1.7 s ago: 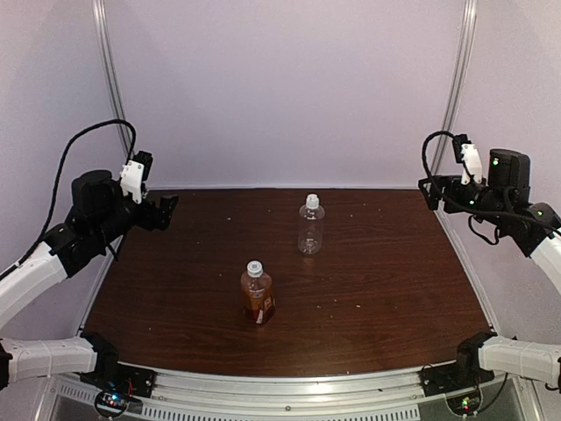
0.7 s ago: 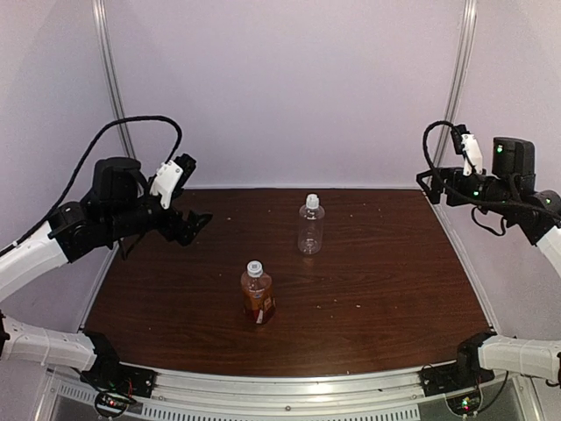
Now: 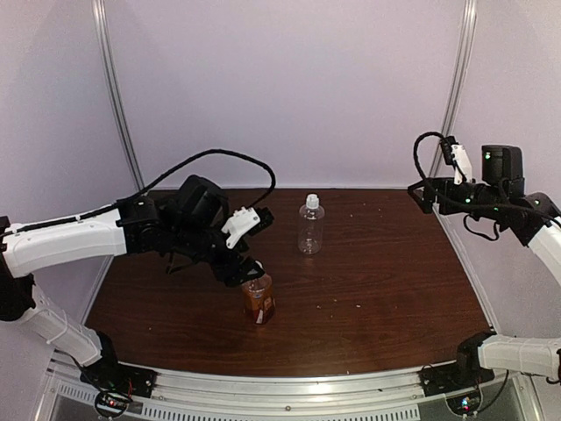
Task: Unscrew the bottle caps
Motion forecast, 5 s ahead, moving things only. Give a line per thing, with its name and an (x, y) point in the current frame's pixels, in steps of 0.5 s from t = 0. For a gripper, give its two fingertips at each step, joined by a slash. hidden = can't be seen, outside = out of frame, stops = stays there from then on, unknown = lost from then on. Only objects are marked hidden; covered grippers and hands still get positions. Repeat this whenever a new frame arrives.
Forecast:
amber tea bottle with white cap: (258, 295) (268, 280) (279, 266) (291, 245) (301, 220) (302, 220) (304, 222) (304, 222) (303, 224) (305, 230) (301, 238)
robot's left gripper: (247, 250)/(262, 275) (255, 265)/(264, 280) (263, 257)/(269, 267) (274, 201)/(281, 207) (277, 184)/(285, 186) (278, 189)/(287, 190) (277, 194)/(286, 195) (276, 193)/(284, 194) (275, 191)/(286, 192) (270, 178)/(280, 191) (279, 178)/(279, 193)
robot's right gripper: (409, 190)/(437, 188) (405, 196)/(433, 193) (395, 199)/(422, 194) (353, 211)/(374, 195) (307, 237)/(332, 209) (301, 239)/(324, 211) (300, 243)/(321, 213) (300, 242)/(318, 213) (300, 242)/(312, 220) (305, 251)/(312, 230) (302, 260)/(304, 239)

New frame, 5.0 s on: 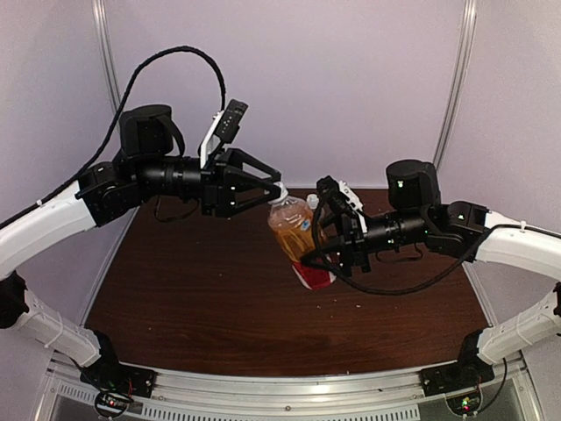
amber tea bottle with white cap: (301, 238) (299, 237) (301, 231) (302, 226) (302, 226) (295, 241) (293, 245) (294, 240) (294, 231) (299, 224) (299, 232)
robot's left gripper: (279, 178)/(279, 193) (283, 180)/(282, 193) (282, 182)/(282, 189) (277, 178)/(284, 178) (261, 171)/(279, 171) (265, 162)/(265, 186) (277, 174)/(270, 194) (277, 180)/(273, 192) (278, 177)/(277, 185) (275, 180)/(282, 180) (266, 170)/(280, 181)
robot's right gripper: (302, 260)/(304, 239) (300, 259)/(302, 239) (301, 258)/(302, 239) (302, 241)/(312, 222) (306, 239)/(315, 220) (297, 263)/(296, 244) (297, 263)/(292, 245) (297, 257)/(293, 240) (297, 252)/(295, 235) (300, 241)/(308, 224) (302, 252)/(306, 235)

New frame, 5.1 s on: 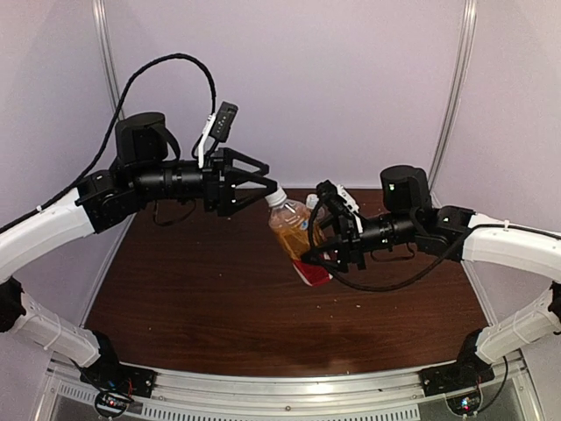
amber tea bottle with white cap: (299, 236) (297, 241) (296, 242) (296, 241) (298, 227) (305, 222) (303, 233) (299, 239) (296, 239) (296, 226) (303, 217)
robot's left gripper: (268, 170)/(276, 187) (277, 179)/(273, 197) (280, 179)/(277, 189) (282, 187)/(278, 196) (280, 178)/(283, 182) (276, 182)/(288, 181) (278, 172)/(282, 185) (281, 176)/(274, 193) (282, 183)/(278, 191) (279, 173)/(283, 176) (266, 171)/(283, 171)
robot's right gripper: (302, 258)/(303, 240) (301, 263)/(296, 248) (301, 263)/(295, 247) (301, 262)/(295, 246) (298, 246)/(301, 230) (304, 242)/(312, 225) (305, 256)/(306, 238) (302, 261)/(296, 246) (301, 261)/(295, 246) (296, 242)/(301, 227) (304, 228)/(313, 213)

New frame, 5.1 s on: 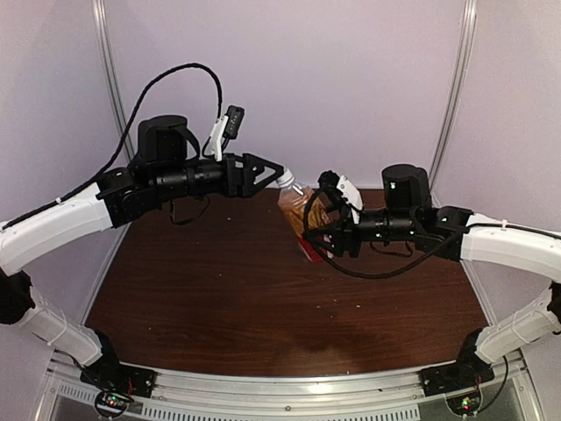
amber tea bottle with white cap: (306, 217) (296, 232) (294, 237) (293, 227) (297, 220) (297, 222) (293, 233) (292, 235) (291, 231) (294, 217) (297, 215)
robot's left gripper: (264, 168)/(282, 171) (266, 160)/(266, 182) (282, 174)/(277, 188) (281, 176)/(279, 183) (273, 176)/(282, 175) (268, 170)/(284, 170) (270, 160)/(267, 182) (280, 171)/(272, 189) (282, 176)/(276, 184) (280, 166)/(286, 167) (281, 167)/(292, 167)
robot's right gripper: (304, 236)/(312, 219) (299, 254)/(297, 237) (298, 257)/(292, 242) (296, 252)/(293, 237) (296, 239)/(304, 222) (298, 240)/(305, 223) (296, 256)/(293, 240) (298, 258)/(291, 243) (297, 256)/(290, 240) (294, 233)/(300, 218) (296, 233)/(303, 218)

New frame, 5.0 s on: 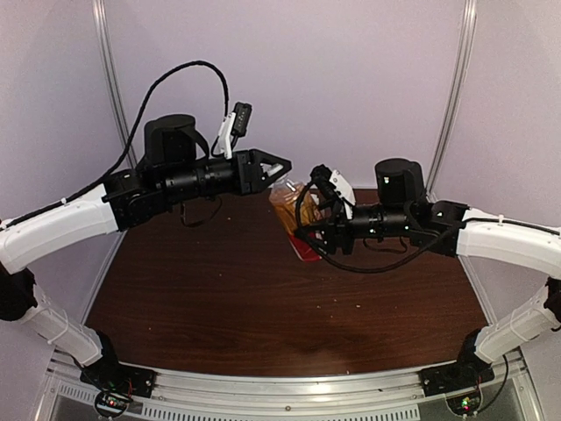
amber tea bottle with white cap: (297, 215) (295, 219) (294, 225) (293, 231) (292, 234) (292, 217) (298, 210) (293, 220) (288, 228) stops
robot's left gripper: (281, 167)/(291, 167) (277, 169)/(294, 172) (272, 156)/(273, 172) (283, 171)/(276, 188) (282, 174)/(278, 183) (275, 164)/(281, 165) (266, 168)/(278, 166) (262, 163)/(281, 166) (273, 160)/(272, 178) (277, 166)/(272, 178) (277, 167)/(273, 175)
robot's right gripper: (296, 232)/(303, 217) (294, 237)/(299, 221) (296, 252)/(294, 235) (297, 255)/(290, 240) (296, 255)/(290, 240) (292, 234)/(298, 219) (296, 226)/(304, 210) (293, 237)/(297, 220) (292, 248)/(289, 231) stops

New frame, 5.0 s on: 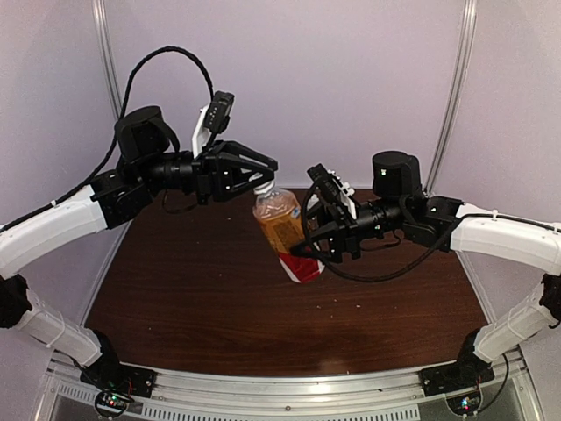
amber tea bottle with white cap: (288, 230) (289, 218) (291, 215) (292, 215) (290, 223) (288, 231) (288, 231) (288, 225) (288, 214) (290, 214) (291, 211)
robot's left gripper: (277, 168)/(273, 175) (273, 159)/(278, 161) (269, 166)/(277, 164) (272, 167)/(283, 165) (269, 161)/(282, 163) (269, 158)/(262, 176) (271, 167)/(263, 181) (270, 169)/(266, 177) (261, 166)/(267, 166) (258, 170)/(264, 167) (264, 166)/(270, 165)
robot's right gripper: (291, 249)/(287, 233) (290, 232)/(295, 216) (293, 234)/(300, 217) (294, 232)/(300, 216) (292, 241)/(295, 224) (293, 251)/(289, 235) (293, 251)/(287, 236) (291, 247)/(286, 231) (291, 229)/(298, 214) stops

